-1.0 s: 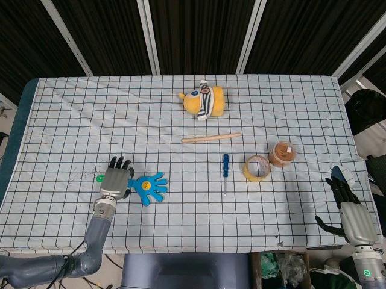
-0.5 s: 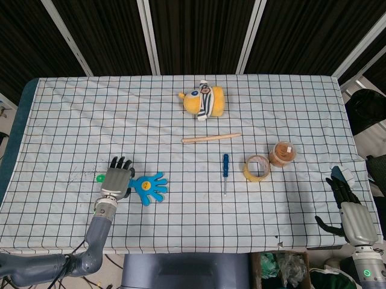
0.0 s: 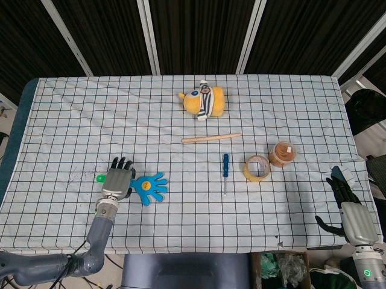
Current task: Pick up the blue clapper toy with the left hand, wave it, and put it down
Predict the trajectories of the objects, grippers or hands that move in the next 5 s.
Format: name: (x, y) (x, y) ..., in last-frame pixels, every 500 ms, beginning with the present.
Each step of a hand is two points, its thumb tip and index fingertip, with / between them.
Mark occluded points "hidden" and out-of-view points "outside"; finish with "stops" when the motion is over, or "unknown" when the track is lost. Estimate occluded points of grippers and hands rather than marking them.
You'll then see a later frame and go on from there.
blue hand-shaped clapper toy: (140, 185) (140, 185) (139, 185) (147, 177) (152, 170) (146, 169) (125, 171) (104, 168) (137, 169) (127, 166) (124, 165)
left robot hand: (131, 188)/(133, 179) (130, 188)/(133, 179) (130, 187)/(132, 179) (138, 181)/(139, 172) (145, 176)/(145, 167) (139, 177)/(139, 166) (117, 178)/(118, 168) (98, 176)/(97, 166) (129, 178)/(130, 167) (119, 175)/(121, 164) (117, 174)/(117, 164)

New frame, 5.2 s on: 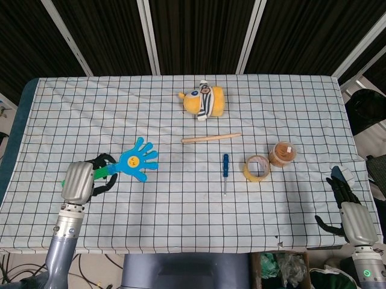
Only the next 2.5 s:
blue hand-shaped clapper toy: (122, 164) (133, 175) (112, 165) (135, 169) (145, 179) (137, 184)
left robot hand: (116, 174)/(115, 164) (125, 182)/(126, 172) (106, 173)/(106, 163) (127, 178)/(128, 167) (137, 184)/(139, 174) (128, 190)/(133, 168)

